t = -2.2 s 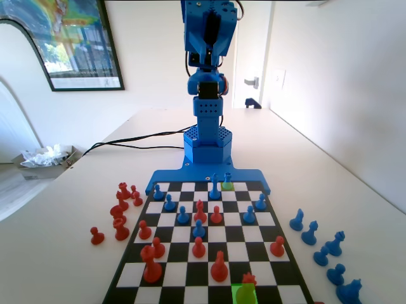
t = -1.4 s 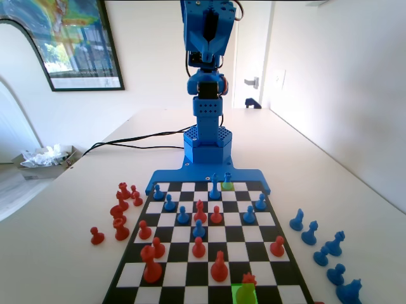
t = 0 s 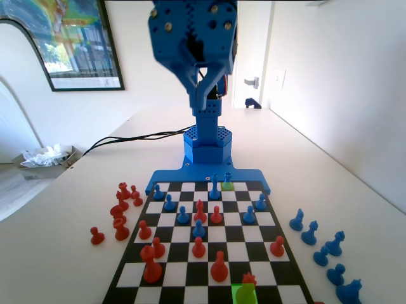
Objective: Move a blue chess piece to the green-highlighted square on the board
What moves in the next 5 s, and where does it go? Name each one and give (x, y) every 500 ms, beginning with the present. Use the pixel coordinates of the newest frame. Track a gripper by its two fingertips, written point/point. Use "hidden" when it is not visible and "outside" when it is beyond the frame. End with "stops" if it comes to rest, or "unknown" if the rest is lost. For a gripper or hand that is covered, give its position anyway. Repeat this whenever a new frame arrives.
red chess queen: (247, 290) (247, 290) (247, 290) (247, 290) (247, 290) (247, 290) (246, 290) (245, 290) (197, 233) (137, 165) (120, 145)
gripper: (192, 147)/(192, 147) (208, 193)/(213, 193) (213, 268)/(221, 268) (239, 286)/(250, 285) (244, 297)/(255, 297) (242, 299)/(253, 299) (234, 300)/(244, 299) (236, 303)/(241, 303) (211, 249)/(217, 250) (126, 165)/(129, 166) (117, 145)/(118, 146)

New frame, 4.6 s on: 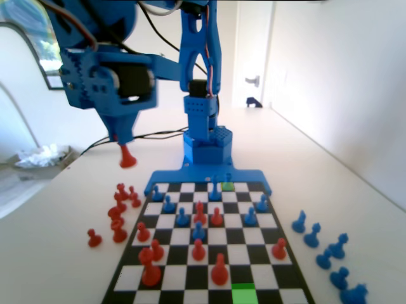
red chess queen: (126, 154) (119, 143) (108, 170) (102, 195) (111, 206) stops
gripper: (120, 157)/(122, 158) (118, 148)/(119, 149) (96, 182)/(97, 183) (98, 198)/(99, 199) (106, 211)/(107, 212) (113, 208)/(119, 215) (118, 173)/(125, 176) (167, 164)/(173, 165) (205, 166)/(211, 167) (213, 165)/(213, 165) (225, 169)/(233, 172)

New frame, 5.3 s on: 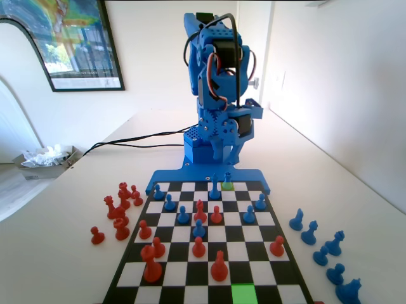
blue chess rook: (228, 181) (228, 181) (228, 181) (228, 181) (227, 181) (228, 180) (229, 180) (214, 200) (212, 237) (227, 257) (242, 277)
gripper: (222, 174)/(231, 177) (219, 182)/(227, 186) (226, 185)/(234, 188) (225, 187)/(233, 190) (222, 189)/(228, 192) (223, 190)/(225, 191) (228, 186)/(231, 188) (208, 211)/(211, 213) (203, 252)/(208, 255) (226, 276)/(232, 278) (242, 294)/(248, 296)

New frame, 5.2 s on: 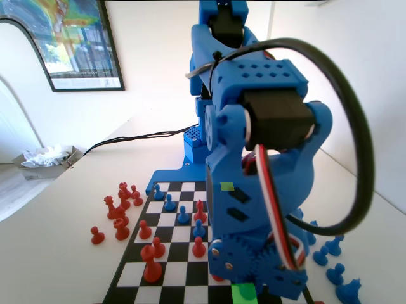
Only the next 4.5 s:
gripper: (240, 297)/(245, 299) (239, 303)/outside outside (247, 286)/(258, 290) (235, 216)/(235, 216) (214, 87)/(214, 87) (210, 76)/(210, 76) (206, 84)/(206, 84) (203, 77)/(203, 77) (203, 77)/(203, 77)

